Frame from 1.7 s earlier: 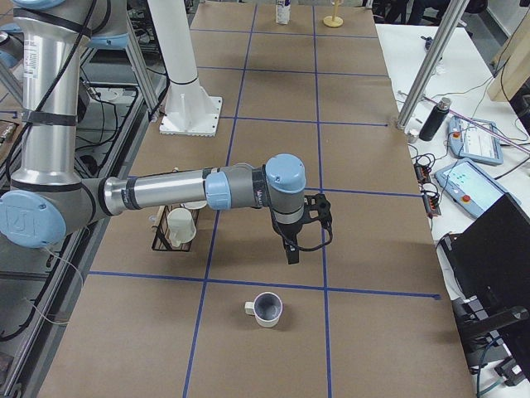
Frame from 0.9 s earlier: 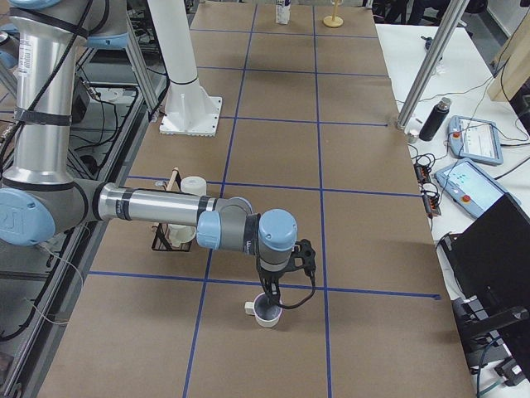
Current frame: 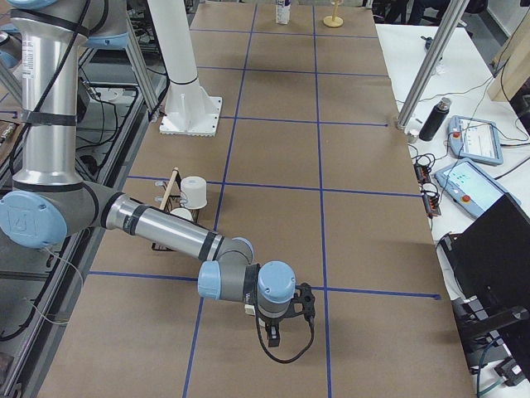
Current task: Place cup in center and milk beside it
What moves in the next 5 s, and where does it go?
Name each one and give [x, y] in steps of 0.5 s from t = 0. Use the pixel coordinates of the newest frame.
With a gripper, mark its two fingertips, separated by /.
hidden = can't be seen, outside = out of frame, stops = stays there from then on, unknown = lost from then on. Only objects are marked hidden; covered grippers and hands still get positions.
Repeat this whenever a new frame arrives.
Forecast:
white mug with dark interior: [266, 310] [269, 309] [273, 309] [282, 254] [294, 176] [302, 125] [307, 120] [311, 114] stops
left gripper: [273, 347]/[273, 340] [276, 342]/[276, 336] [279, 337]/[279, 331] [287, 273]/[287, 269] [298, 184]/[298, 180] [306, 126]/[306, 123] [313, 119]/[313, 116] [319, 112]/[319, 108] [323, 112]/[323, 109] [324, 120]/[324, 117] [322, 125]/[323, 121]

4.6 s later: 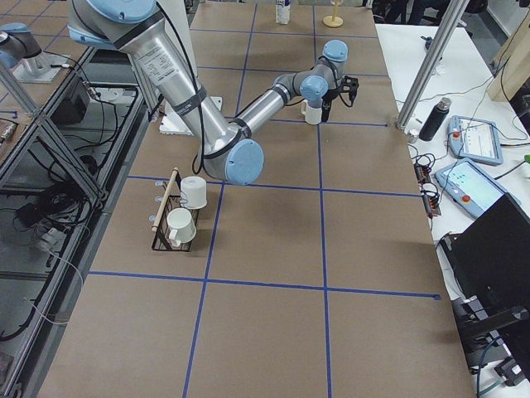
blue and white milk carton: [282, 10] [284, 9] [285, 9] [289, 9] [306, 18] [323, 26] [326, 53] [325, 73] [325, 86] [325, 89] [325, 90]
left gripper: [324, 122]/[325, 119] [322, 126]/[323, 122] [320, 129]/[321, 126] [317, 135]/[318, 132] [307, 159]/[308, 155] [297, 182]/[298, 178] [292, 202]/[292, 198] [291, 209]/[291, 205] [291, 211]/[291, 207] [292, 213]/[292, 209] [294, 216]/[294, 212]
right gripper: outside outside outside outside outside [330, 8]/[330, 4] [330, 35]/[330, 31] [330, 56]/[330, 51] [330, 69]/[330, 65] [324, 46]/[325, 42] [320, 24]/[320, 20]

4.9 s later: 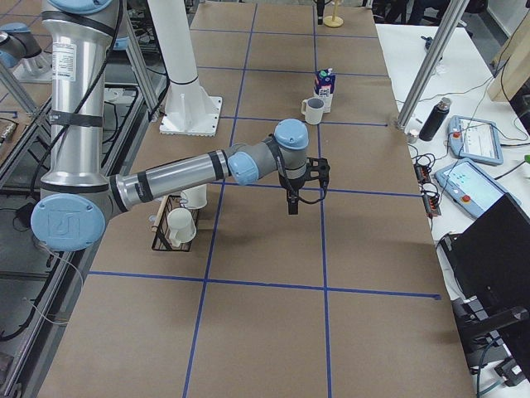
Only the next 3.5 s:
left gripper: [293, 215]/[293, 211] [300, 220]/[299, 216] [305, 225]/[305, 220] [312, 220]/[312, 216] [320, 215]/[320, 211] [323, 212]/[323, 208] [325, 209]/[325, 205] [327, 205]/[327, 201]

